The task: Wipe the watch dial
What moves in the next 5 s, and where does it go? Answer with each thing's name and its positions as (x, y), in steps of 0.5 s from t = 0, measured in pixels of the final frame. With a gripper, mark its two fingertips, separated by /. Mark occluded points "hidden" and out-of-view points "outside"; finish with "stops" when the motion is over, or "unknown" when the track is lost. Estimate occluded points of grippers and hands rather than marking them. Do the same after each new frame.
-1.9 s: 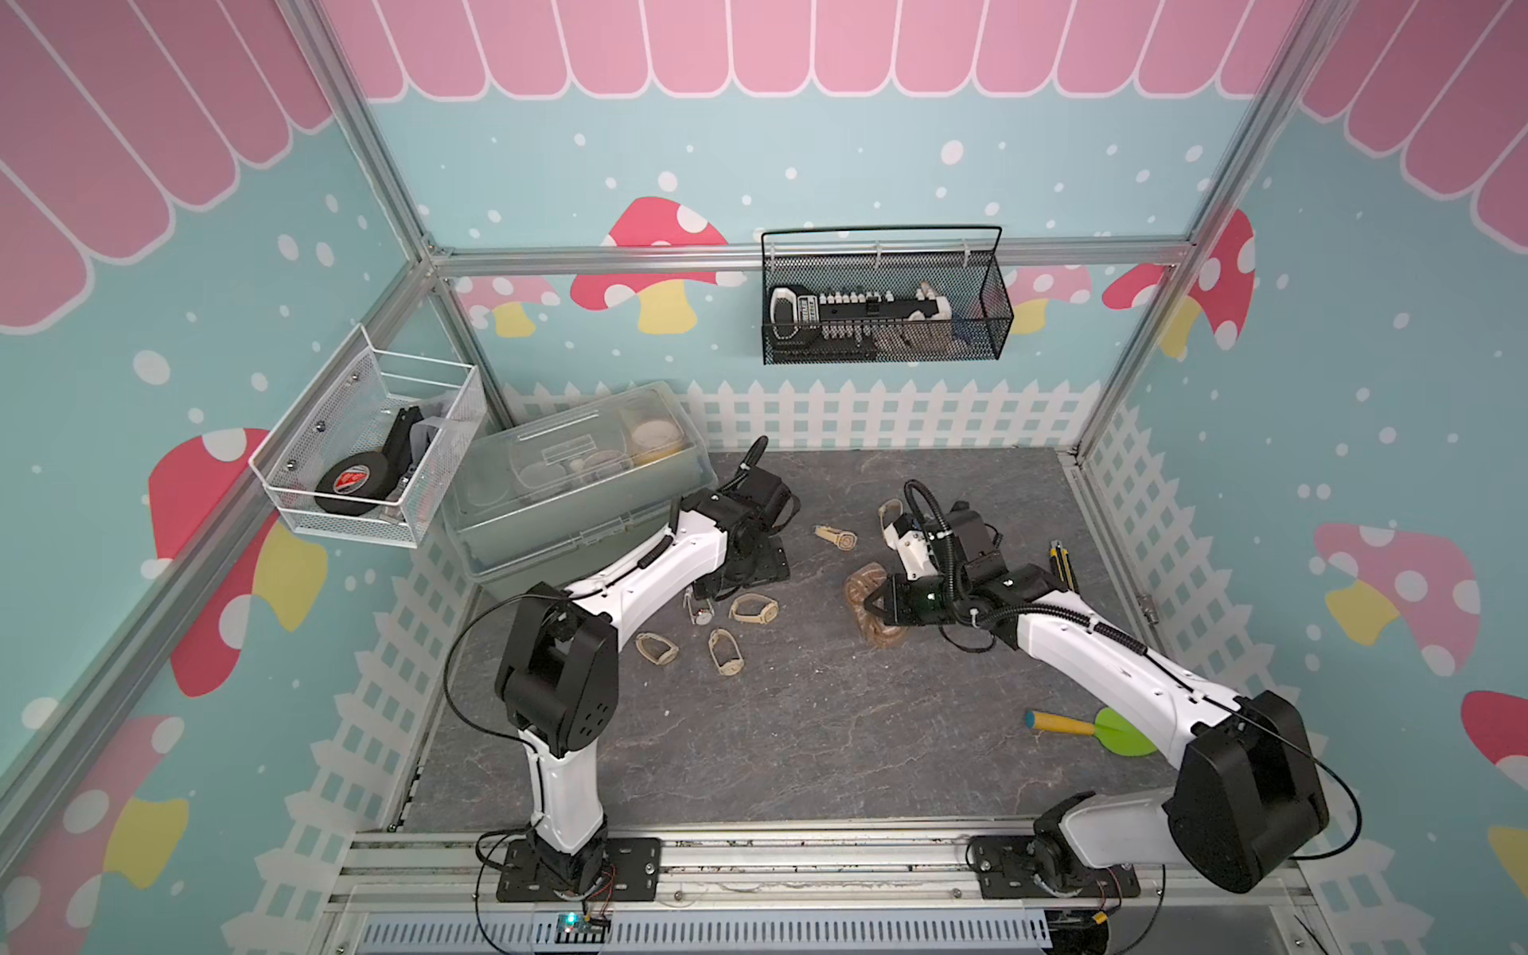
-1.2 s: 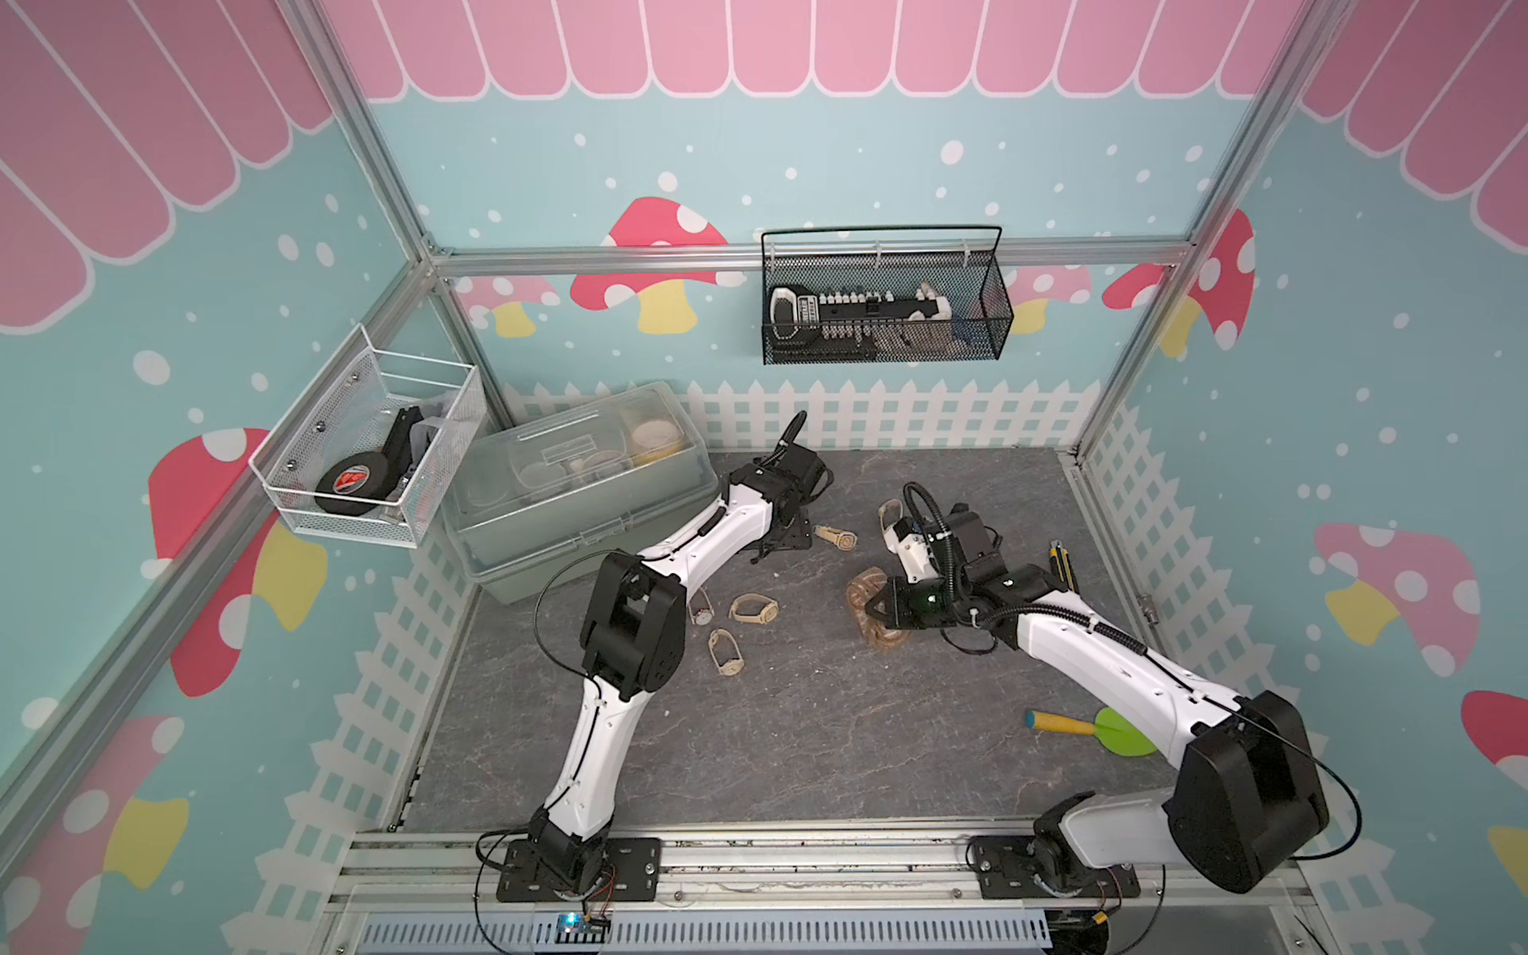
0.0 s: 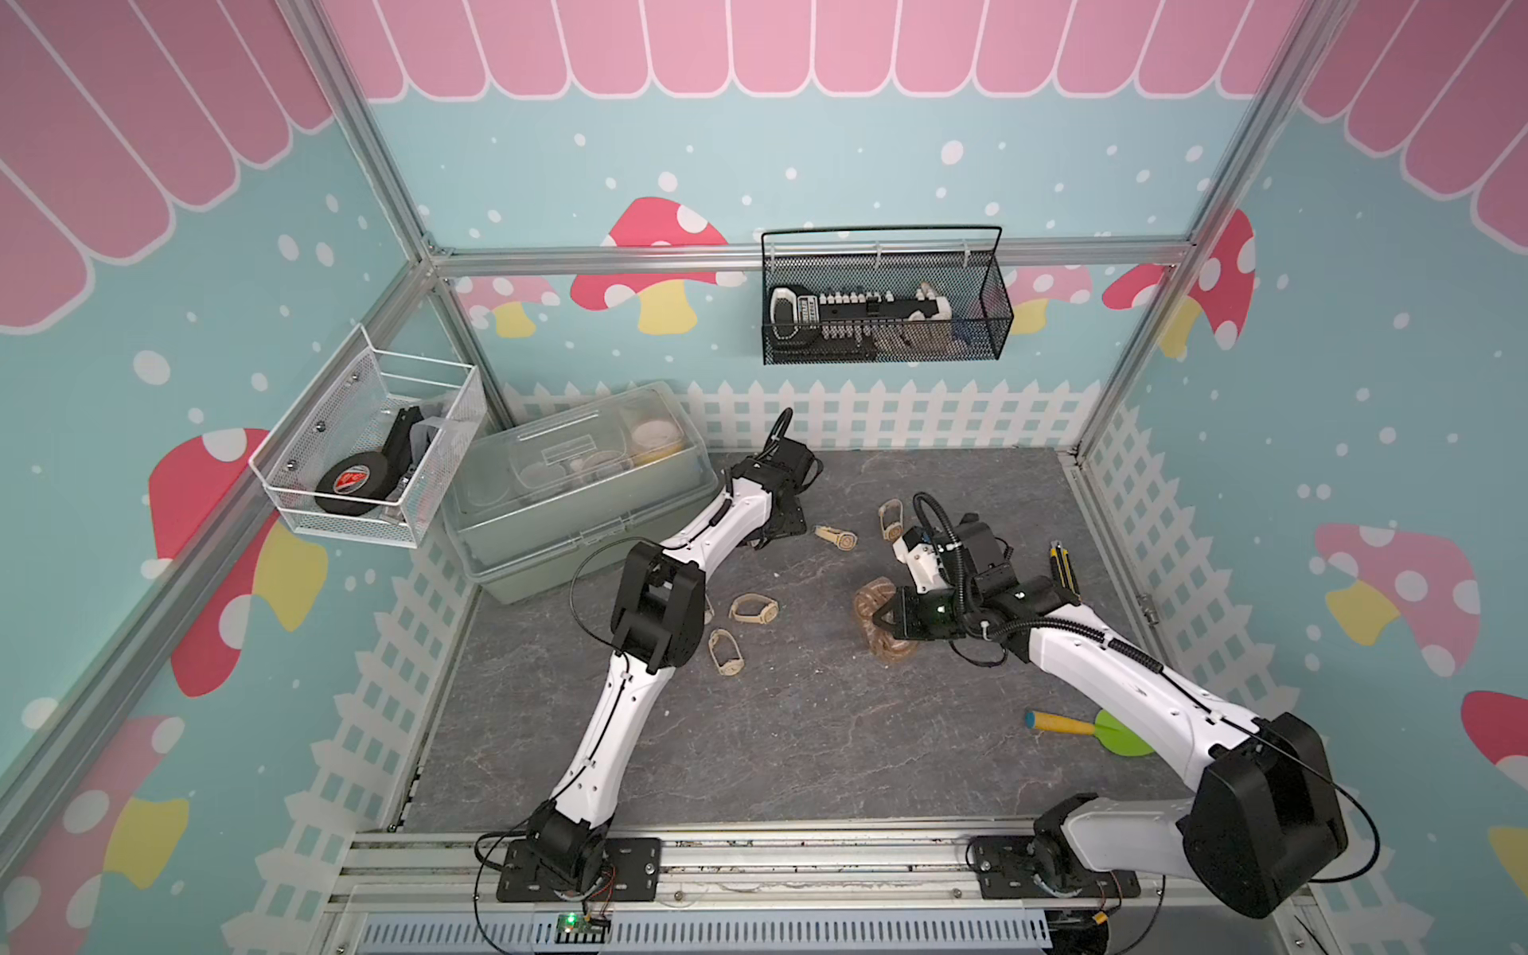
brown cloth: (883, 618) (891, 621) (895, 621) (898, 621) (898, 619) (892, 609) (863, 579) (826, 550) (795, 537) (791, 532) (805, 527)
beige wristwatch: hidden hidden hidden hidden hidden (766, 544) (761, 533) (758, 531) (756, 520) (753, 512) (749, 507)
robot's left gripper: (745, 535)/(786, 526) (747, 535)/(778, 527) (749, 533)/(768, 527) (759, 530)/(761, 530) (760, 539)/(761, 539) (768, 533)/(769, 532) (759, 514)/(760, 513) (754, 514)/(754, 513) (755, 498)/(755, 497) stops
robot's right gripper: (878, 619)/(878, 619) (887, 621)/(888, 621) (892, 621)/(892, 621) (892, 620)/(893, 620) (892, 620)/(893, 620) (890, 612)/(891, 612) (859, 581)/(860, 581) (815, 552)/(816, 552) (789, 531)/(790, 531) (762, 529)/(763, 529) (770, 508)/(770, 509)

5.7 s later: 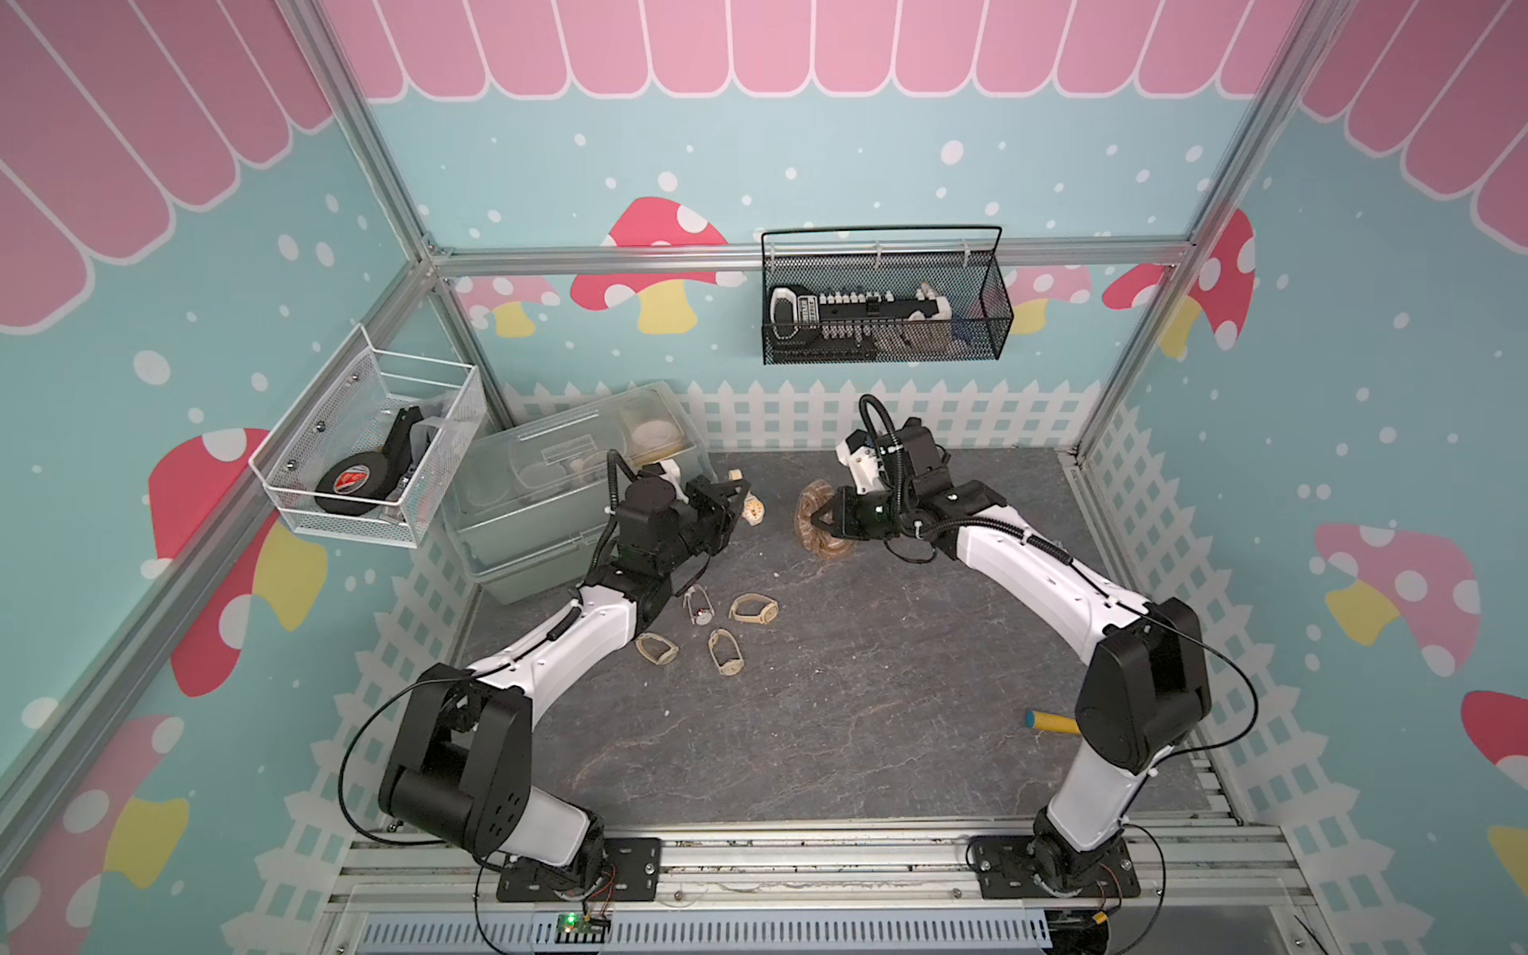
brown cloth: (824, 520) (800, 514) (776, 507) (785, 505) (802, 504) (826, 511) (806, 507) (778, 507) (785, 494) (813, 476) (820, 482)
beige wristwatch: (745, 499) (748, 497) (751, 495) (760, 494) stops
robot's right gripper: (815, 519)/(816, 519) (799, 519)/(799, 519) (764, 508)/(765, 508) (757, 514)/(757, 514) (775, 497)/(776, 497) (818, 511)/(819, 511) (802, 519)/(803, 519) (768, 510)/(769, 510) (776, 491)/(777, 491) (809, 481)/(809, 481) (818, 478)/(819, 478)

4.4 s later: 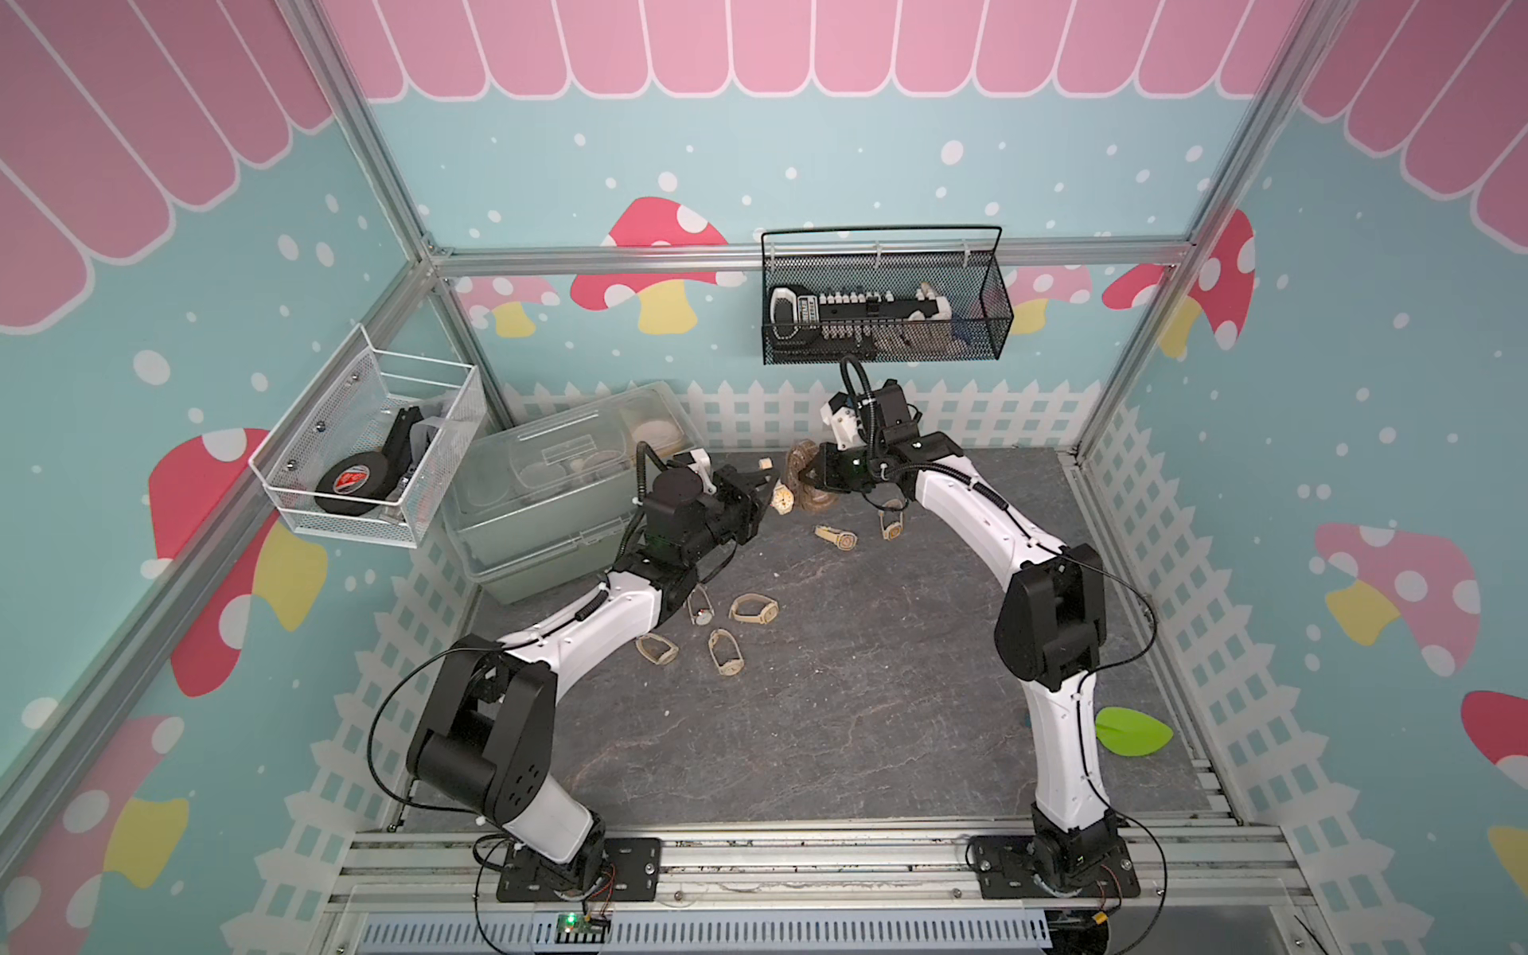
brown cloth: (809, 475) (828, 477) (786, 501) (784, 497) (796, 508) (819, 518) (833, 542) (843, 566) (846, 573) stops
beige wristwatch: (776, 489) (769, 494) (762, 489) (762, 489) (760, 488) (757, 487) (764, 497) (766, 528) (759, 546) (752, 563) (749, 575)
robot's left gripper: (778, 476)/(779, 475) (771, 480)/(771, 479) (771, 480)/(771, 479) (768, 476)/(768, 476) (764, 475)/(764, 474) (758, 474)/(758, 473) (765, 483)/(765, 482) (765, 512)/(766, 511) (764, 533)/(765, 532) (753, 549)/(754, 549) (742, 566)/(750, 562)
robot's right gripper: (803, 476)/(803, 476) (823, 479)/(824, 479) (780, 504)/(780, 504) (771, 498)/(772, 498) (785, 507)/(786, 507) (811, 517)/(812, 517) (827, 545)/(828, 544) (837, 563)/(837, 563) (840, 574)/(841, 574) (843, 585)/(843, 585) (844, 589)/(844, 589)

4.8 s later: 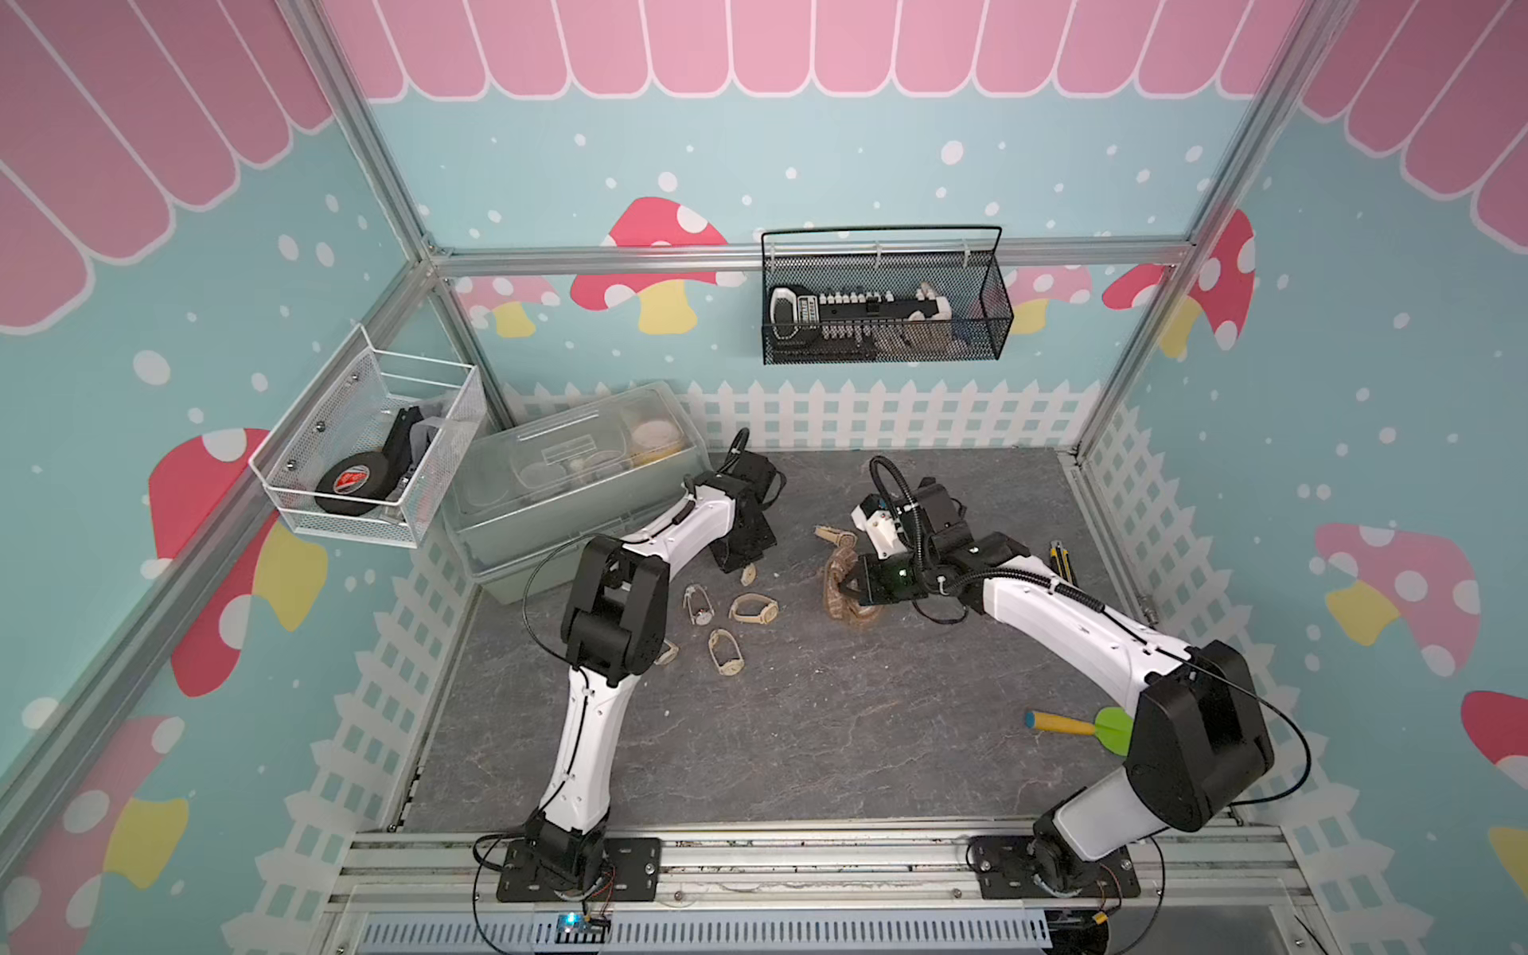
brown cloth: (850, 583) (850, 585) (860, 579) (871, 581) (892, 596) (902, 606) stops
beige wristwatch: (836, 537) (836, 537) (836, 537) (836, 537) (836, 537) (836, 537) (836, 537) (832, 542) (814, 570) (796, 586) (797, 584)
robot's left gripper: (749, 560)/(750, 560) (737, 572)/(749, 567) (724, 562)/(760, 548) (746, 521)/(797, 501) (772, 530)/(817, 511) (801, 540)/(834, 518) (817, 540)/(836, 525) (827, 537)/(832, 533) (803, 570)/(807, 568) (774, 588)/(787, 581) (771, 575)/(806, 556)
robot's right gripper: (843, 587)/(844, 587) (844, 589)/(844, 589) (847, 586)/(847, 586) (867, 582)/(868, 582) (886, 597)/(887, 597) (896, 608)/(897, 608) stops

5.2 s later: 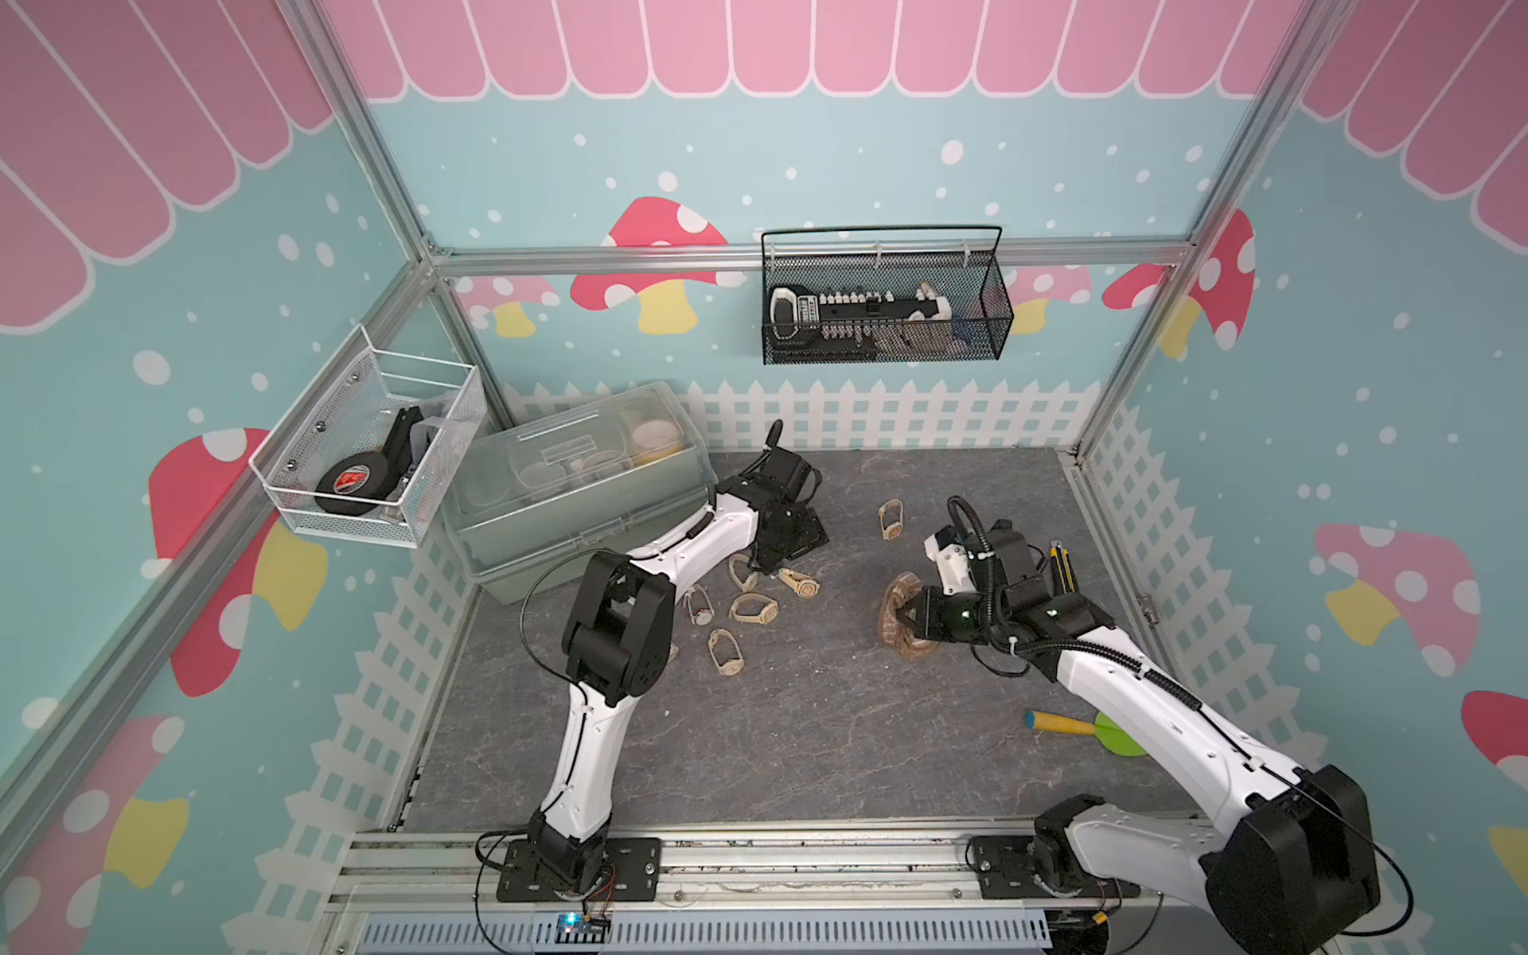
brown cloth: (905, 616) (905, 616) (905, 616) (903, 610) (901, 600) (886, 587) (862, 556) (821, 554) (809, 539) (809, 533) (817, 508)
beige wristwatch: (797, 583) (797, 583) (797, 583) (800, 587) (800, 589) (790, 575) (786, 525) (793, 501) (796, 498) (799, 507) (798, 533)
robot's left gripper: (786, 562)/(821, 543) (780, 584)/(817, 565) (788, 588)/(815, 574) (797, 586)/(806, 583) (798, 586)/(799, 585) (786, 569)/(787, 569) (781, 520)/(781, 519) (788, 498)/(788, 497) (795, 495)/(795, 494) (802, 502)/(802, 501) (798, 528)/(798, 527)
robot's right gripper: (902, 613)/(902, 614) (900, 615)/(901, 616) (900, 614)/(900, 614) (900, 613)/(901, 613) (896, 603)/(897, 603) (881, 586)/(881, 586) (855, 556)/(856, 556) (815, 554)/(816, 554) (800, 536)/(800, 537) (799, 530)/(800, 531) (813, 506)/(813, 507)

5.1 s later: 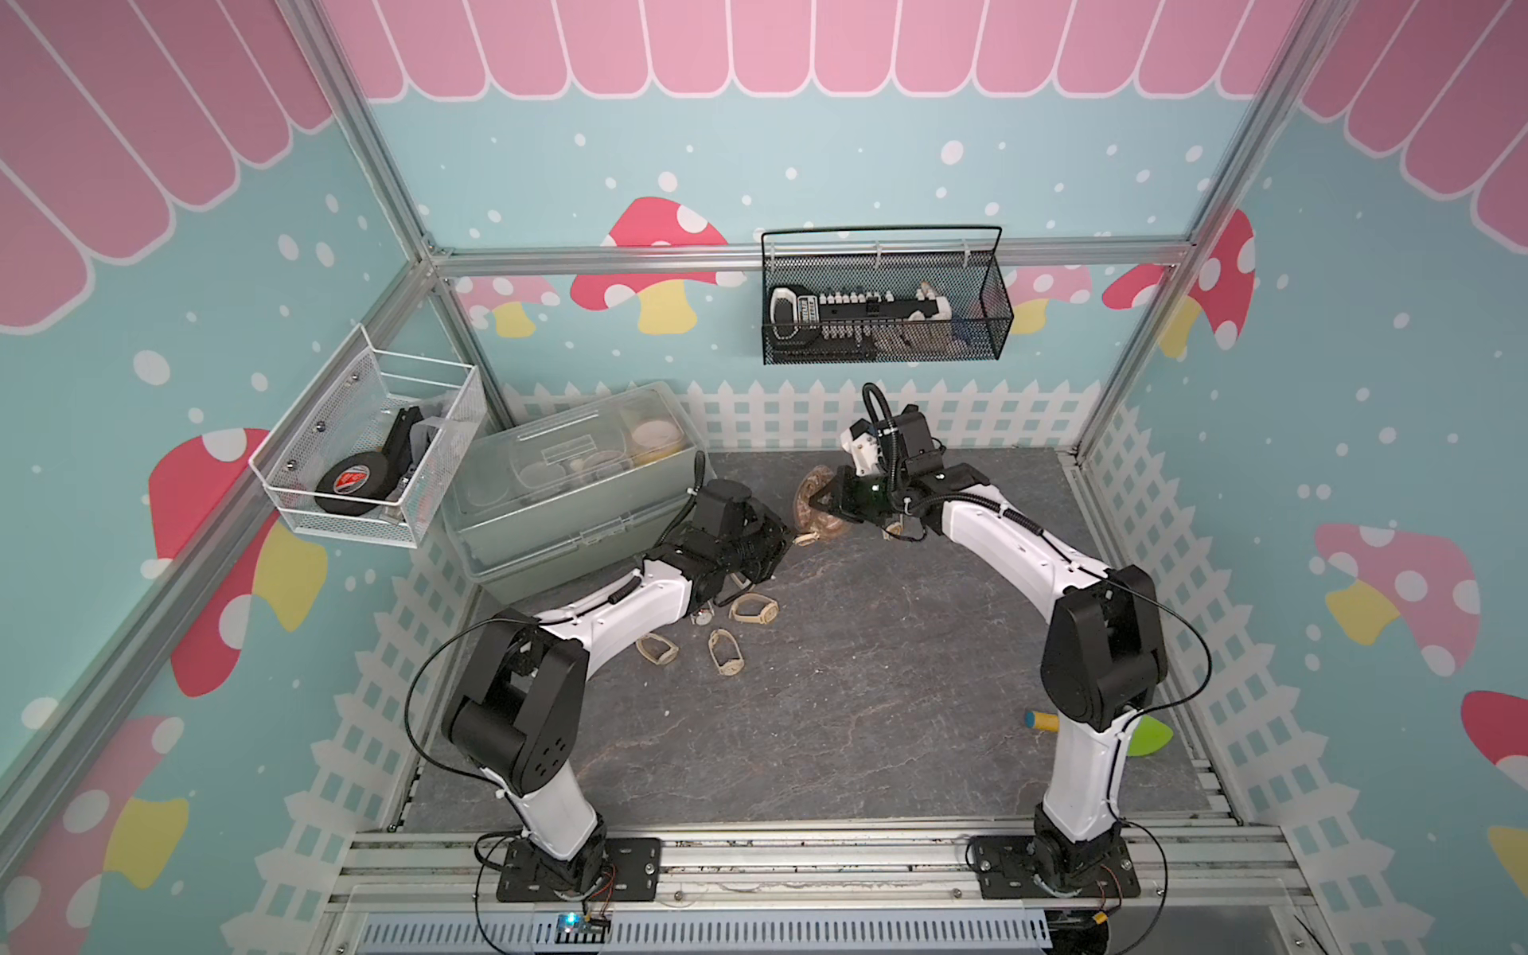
brown cloth: (819, 501) (838, 525) (816, 549) (797, 539) (799, 522) (822, 473) (837, 511) (816, 537) (802, 532) (804, 514) (821, 470)
beige wristwatch: (797, 540) (788, 530) (787, 521) (783, 516) (778, 521) (778, 555) (770, 538) (773, 521) (781, 518) (787, 523) (793, 552)
robot's left gripper: (796, 534)/(796, 533) (785, 524)/(785, 524) (784, 517)/(784, 517) (780, 513)/(780, 513) (779, 511)/(779, 511) (773, 549)/(773, 549) (762, 533)/(762, 532) (769, 517)/(770, 516) (782, 517)/(782, 516) (779, 516)/(780, 515) (782, 541)/(783, 541)
robot's right gripper: (814, 501)/(815, 502) (835, 526)/(836, 526) (806, 549)/(807, 549) (788, 533)/(789, 533) (791, 523)/(792, 523) (819, 466)/(820, 466) (835, 510)/(835, 511) (805, 540)/(805, 541) (791, 530)/(792, 530) (791, 522)/(791, 522) (823, 468)/(824, 468)

